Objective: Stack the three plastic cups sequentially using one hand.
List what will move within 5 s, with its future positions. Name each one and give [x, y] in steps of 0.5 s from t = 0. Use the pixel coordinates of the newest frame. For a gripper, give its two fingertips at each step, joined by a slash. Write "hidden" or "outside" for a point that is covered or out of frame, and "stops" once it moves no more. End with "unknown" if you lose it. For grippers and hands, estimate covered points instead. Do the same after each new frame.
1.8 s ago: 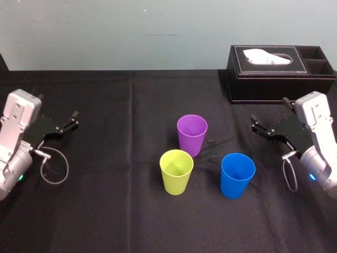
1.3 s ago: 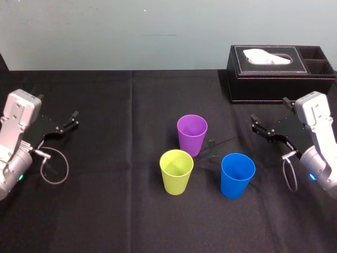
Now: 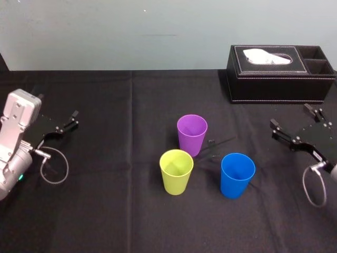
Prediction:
robot's right gripper: [272, 121]/[302, 107] [278, 135]/[306, 119] [268, 164]/[292, 142] [254, 187]/[276, 162] [247, 192]/[269, 167] [241, 194]/[262, 169] [233, 193]/[253, 168] [224, 186]/[244, 162] [221, 185]/[241, 161] [223, 181]/[239, 163] [224, 181]/[239, 163]

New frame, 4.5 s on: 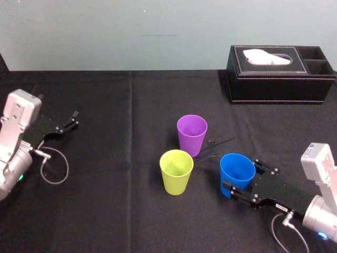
blue plastic cup: [236, 175] [236, 175] [243, 157] [229, 135] [215, 114] [204, 102] [198, 107] [191, 111] [191, 118] [192, 126] [192, 131]
robot's right gripper: [223, 181]/[239, 163] [224, 181]/[239, 163] [230, 162]/[247, 144] [226, 123]/[245, 105] [204, 106]/[223, 88] [186, 109]/[204, 91] [181, 113]/[198, 96] [180, 117]/[196, 100] [180, 117]/[196, 101] [177, 121]/[200, 98] [180, 120]/[203, 96]

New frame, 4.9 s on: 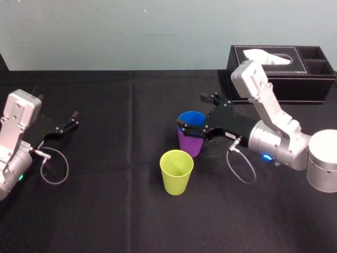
lime green plastic cup: [176, 171] [176, 171] [176, 171] [176, 171] [176, 171] [176, 171] [176, 171] [176, 171] [176, 170] [179, 162] [184, 150]
robot's right gripper: [178, 120]/[200, 97] [195, 133]/[216, 106] [207, 171]/[224, 140] [199, 186]/[215, 155] [191, 190]/[206, 159] [183, 189]/[197, 160] [173, 187]/[186, 157] [167, 184]/[180, 155] [168, 180]/[178, 158] [168, 180]/[178, 158] [170, 174]/[181, 152]

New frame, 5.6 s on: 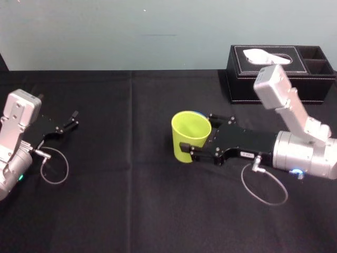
lime green plastic cup: [190, 135] [196, 114] [197, 108] [196, 107] [195, 107] [195, 108] [193, 120] [192, 128] stops
robot's right gripper: [180, 144]/[193, 122] [186, 124]/[199, 103] [188, 116]/[201, 97] [186, 112]/[199, 94] [186, 114]/[199, 97] [185, 115]/[199, 98] [184, 118]/[201, 95] [183, 118]/[201, 95] [200, 102]/[221, 79] [241, 97]/[266, 78] [257, 113]/[283, 97]

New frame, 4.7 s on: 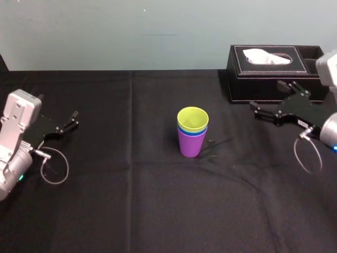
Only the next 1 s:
robot's right gripper: [252, 105]/[278, 87] [257, 113]/[283, 96] [256, 112]/[282, 96]

